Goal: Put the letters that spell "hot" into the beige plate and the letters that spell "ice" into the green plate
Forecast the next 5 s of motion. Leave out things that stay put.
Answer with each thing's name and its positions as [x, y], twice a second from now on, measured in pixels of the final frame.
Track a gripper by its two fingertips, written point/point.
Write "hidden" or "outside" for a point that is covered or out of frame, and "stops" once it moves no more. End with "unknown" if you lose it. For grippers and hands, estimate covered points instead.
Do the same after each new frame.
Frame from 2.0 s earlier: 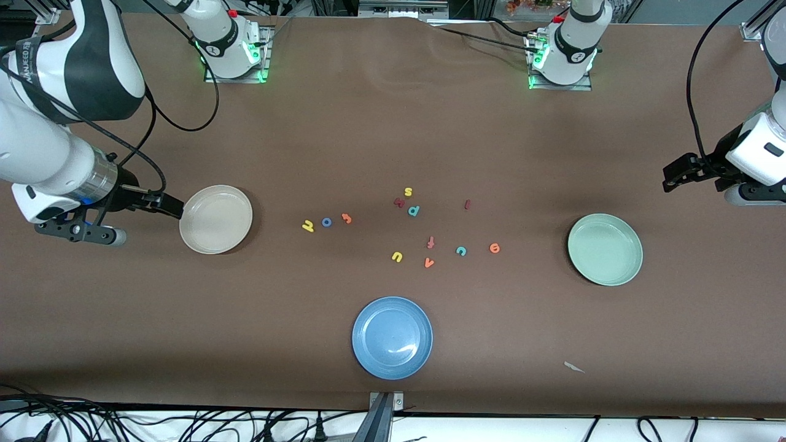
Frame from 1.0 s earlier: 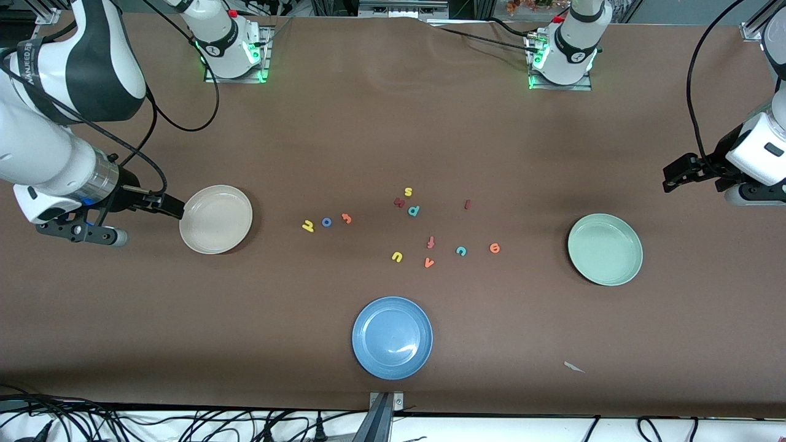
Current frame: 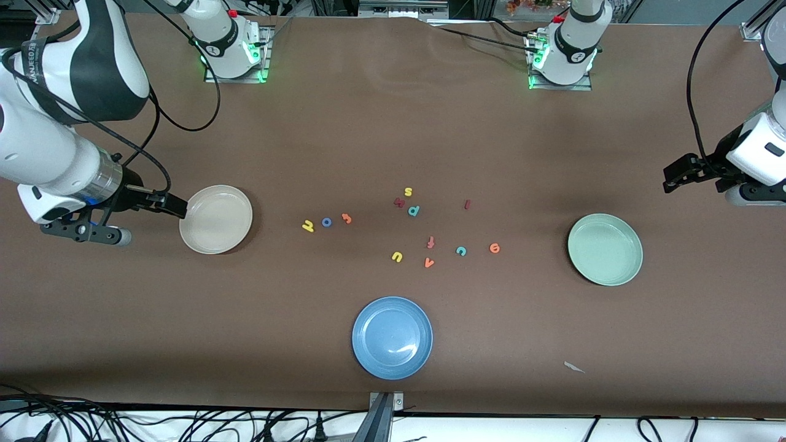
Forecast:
robot's right gripper: [141, 207]/[183, 214] [141, 207]/[183, 214] [141, 207]/[183, 214] [141, 207]/[183, 214] [141, 207]/[183, 214] [141, 207]/[183, 214] [146, 207]/[188, 213] [148, 206]/[190, 212] [148, 206]/[190, 213] [150, 205]/[192, 212] [188, 203]/[230, 209]

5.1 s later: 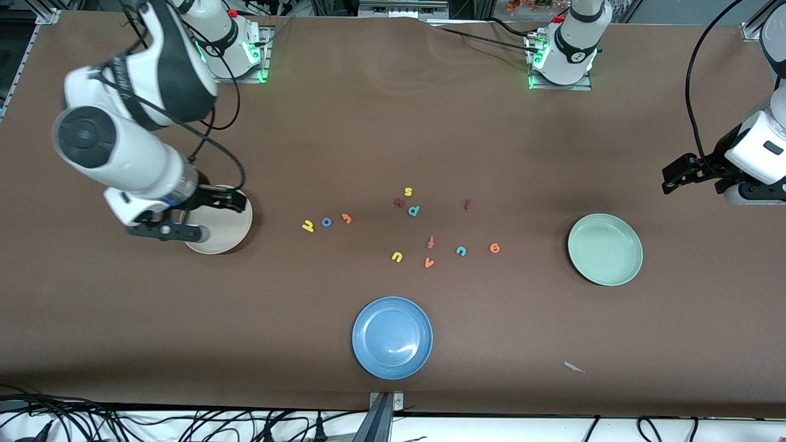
yellow letter h: [308, 226] [308, 226] [308, 226] [308, 226] [308, 226] [308, 226] [308, 226] [295, 226] [249, 225] hidden hidden
robot's left gripper: [666, 189]/[715, 189] [659, 194]/[707, 195] [618, 211]/[662, 214] [557, 229]/[595, 236] [498, 229]/[532, 235] [468, 215]/[499, 221] [459, 206]/[489, 212] [456, 203]/[478, 206] [457, 202]/[470, 204] [460, 202]/[466, 203] [464, 205]/[467, 206]
robot's right gripper: [197, 204]/[238, 208] [253, 204]/[291, 195] [281, 228]/[308, 206] [288, 231]/[309, 205] [294, 237]/[312, 210] [302, 236]/[313, 218] [306, 232]/[311, 223] [301, 231]/[306, 224] [230, 225]/[237, 218] [189, 226]/[198, 221] [189, 230]/[204, 220]

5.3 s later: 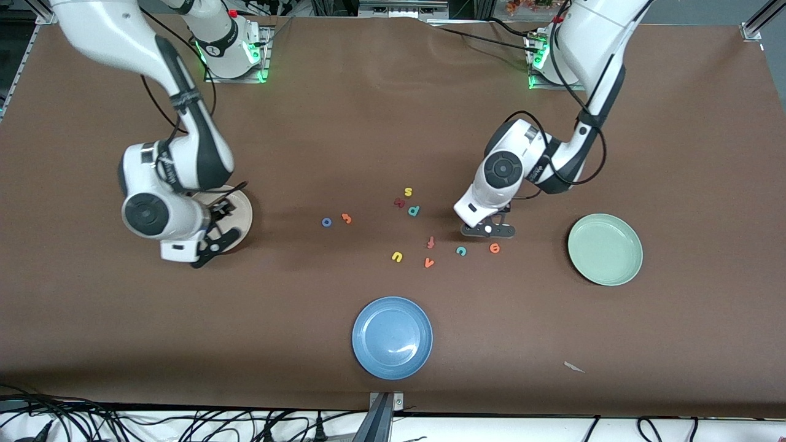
blue letter o: [327, 222] hidden hidden hidden hidden hidden hidden hidden hidden hidden [230, 219]
robot's left gripper: [478, 213]/[481, 213] [521, 228]/[525, 228] [586, 242]/[590, 241] [606, 242]/[613, 242] [577, 252]/[609, 253] [523, 245]/[557, 242] [478, 246]/[509, 240] [475, 249]/[505, 243] [481, 249]/[503, 245] stops
robot's right gripper: [205, 231]/[228, 213] [271, 224]/[293, 204] [312, 232]/[332, 211] [318, 230]/[337, 210] [320, 230]/[337, 211] [324, 226]/[332, 217] [325, 225]/[332, 218] [321, 224]/[327, 217] [260, 220]/[268, 214] [215, 217]/[224, 213] [211, 220]/[229, 211]

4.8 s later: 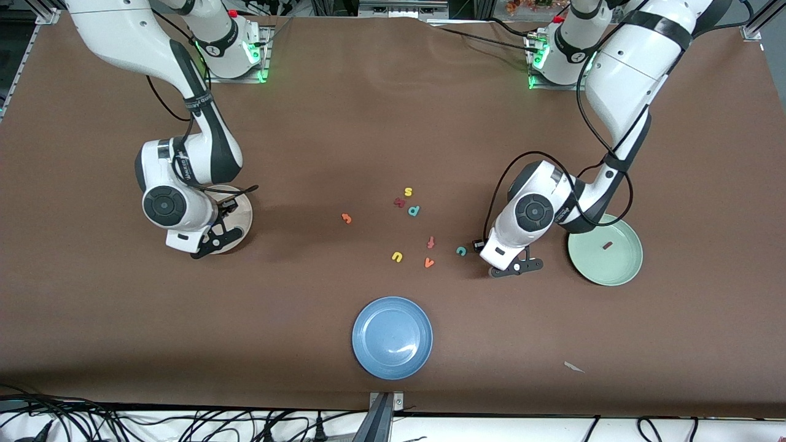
robot's left gripper: [484, 249]/[498, 246] [485, 249]/[496, 247] [487, 250]/[497, 248] [524, 255]/[534, 254] [561, 252]/[572, 251] [588, 254]/[598, 253] [585, 249]/[595, 248] [576, 246]/[599, 243] [537, 239]/[572, 234] [477, 245]/[508, 233] [456, 251]/[484, 238]
robot's right gripper: [215, 218]/[225, 213] [216, 219]/[239, 208] [270, 214]/[298, 196] [317, 219]/[342, 200] [336, 219]/[355, 203] [339, 221]/[355, 207] [341, 222]/[353, 212] [345, 220]/[350, 216] [315, 228]/[320, 224] [216, 224]/[223, 222] [201, 218]/[208, 217]

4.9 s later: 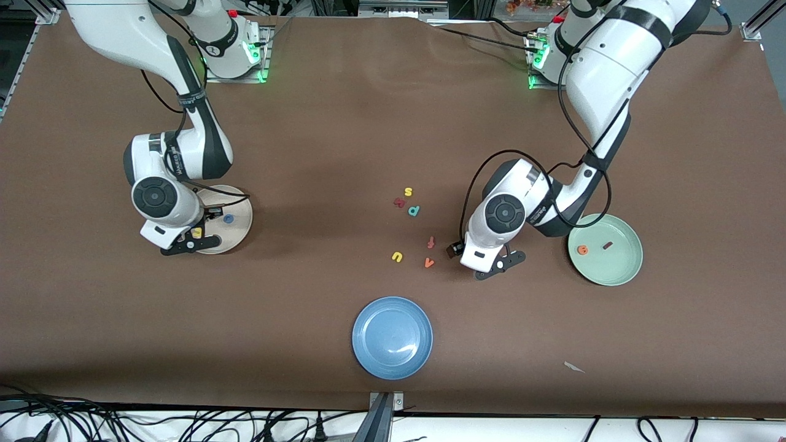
robot's left gripper: [456, 250]/[485, 237] [451, 250]/[477, 238] [453, 248]/[473, 239] [453, 248]/[469, 240] [452, 251]/[466, 244] [455, 253]/[466, 247] [455, 253]/[465, 248] [456, 253]/[464, 249] [476, 258]/[485, 254] [541, 264]/[550, 262] [586, 254]/[596, 252]
robot's right gripper: [199, 220]/[206, 218] [195, 219]/[217, 216] [167, 227]/[206, 224] [133, 219]/[178, 215] [132, 220]/[176, 218] [129, 221]/[172, 220] [110, 214]/[152, 217] [99, 194]/[141, 200] [101, 194]/[144, 200] stops

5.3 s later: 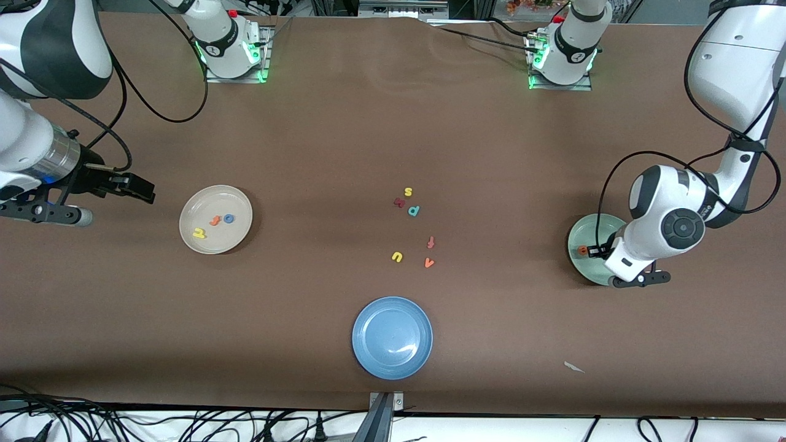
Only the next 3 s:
robot's left gripper: [596, 254]/[607, 252] [604, 254]/[638, 249] [622, 247]/[658, 242] [645, 226]/[682, 221] [643, 187]/[687, 187] [659, 176]/[707, 176] unknown
robot's right gripper: [108, 194]/[151, 200] [114, 194]/[158, 198] [111, 194]/[155, 199] [102, 193]/[146, 200] [90, 190]/[134, 198] [92, 190]/[136, 198] unknown

